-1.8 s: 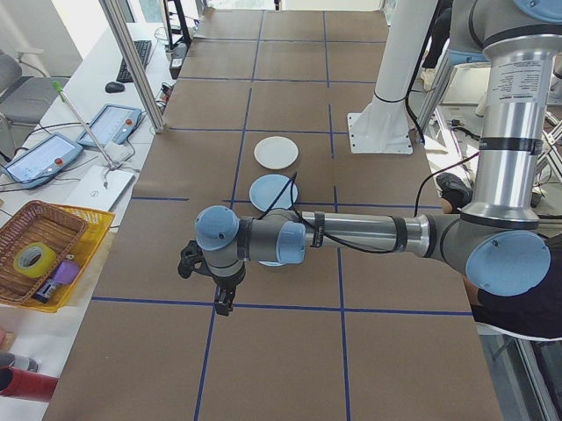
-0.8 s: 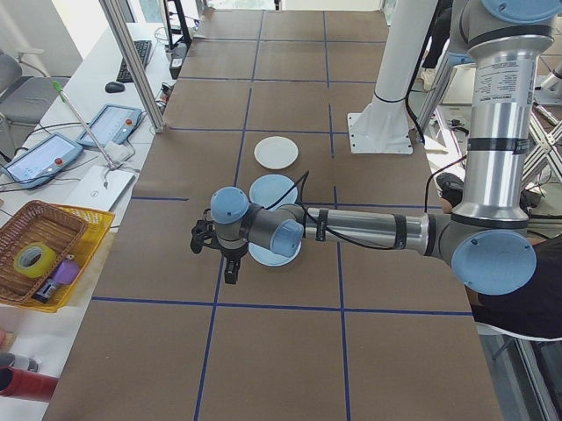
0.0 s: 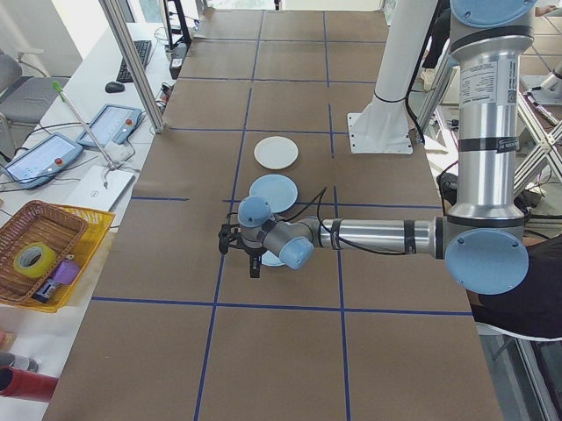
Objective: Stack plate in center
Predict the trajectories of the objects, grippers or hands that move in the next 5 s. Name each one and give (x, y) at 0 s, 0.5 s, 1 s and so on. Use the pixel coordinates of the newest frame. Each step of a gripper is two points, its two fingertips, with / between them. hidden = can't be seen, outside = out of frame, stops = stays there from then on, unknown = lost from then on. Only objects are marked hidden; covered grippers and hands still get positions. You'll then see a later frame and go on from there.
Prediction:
light blue plate: (275, 244) (275, 244) (275, 244) (274, 244) (273, 243) (272, 242) (267, 234) (259, 222) (252, 210) (259, 199) (270, 191)
black gripper: (255, 277)/(256, 271) (258, 277)/(259, 271) (262, 278)/(263, 270) (264, 278)/(265, 270) (264, 276)/(265, 269) (264, 275)/(265, 269) (260, 267)/(261, 261) (254, 254)/(255, 248) (247, 241)/(248, 235) (254, 225)/(255, 220) (266, 210)/(267, 205)

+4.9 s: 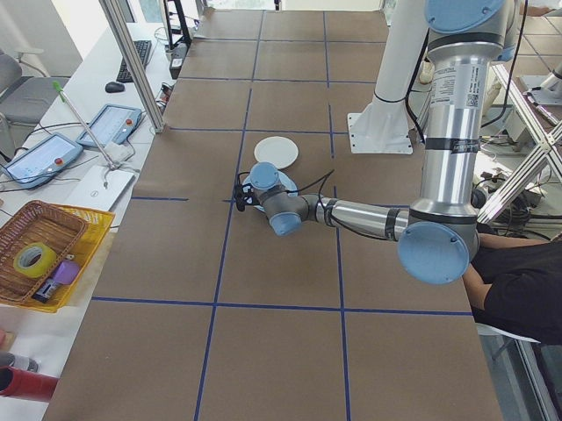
white plate: (276, 153) (276, 153) (276, 153) (276, 153) (276, 153) (276, 153) (276, 153) (276, 153) (274, 155) (271, 159) (269, 163)
black gripper: (264, 213)/(265, 208) (271, 203)/(272, 197) (279, 192)/(279, 187) (284, 182)/(283, 177) (284, 173)/(283, 168) (284, 168)/(283, 163) (284, 168)/(282, 164) (283, 169)/(282, 165) (279, 173)/(279, 168) (274, 178)/(274, 173) (270, 183)/(270, 178)

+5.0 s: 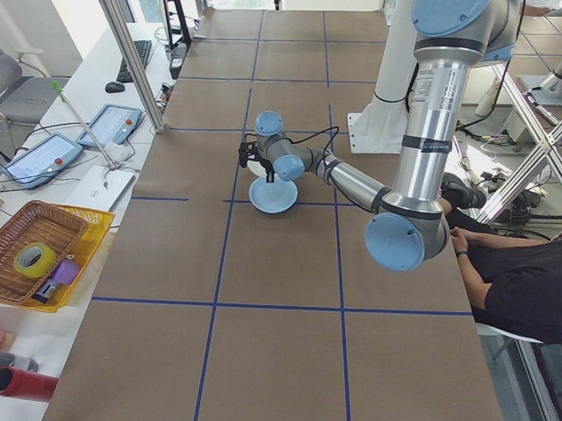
white plate: (269, 162) (271, 179) (272, 193) stops
black gripper: (270, 182)/(270, 178) (269, 198)/(270, 193) (267, 212)/(268, 207) (252, 219)/(255, 213) (238, 225)/(241, 219) (226, 259)/(230, 254) (216, 293)/(221, 288) (225, 303)/(229, 297) (234, 313)/(238, 307) (242, 322)/(245, 316) (242, 324)/(245, 317)

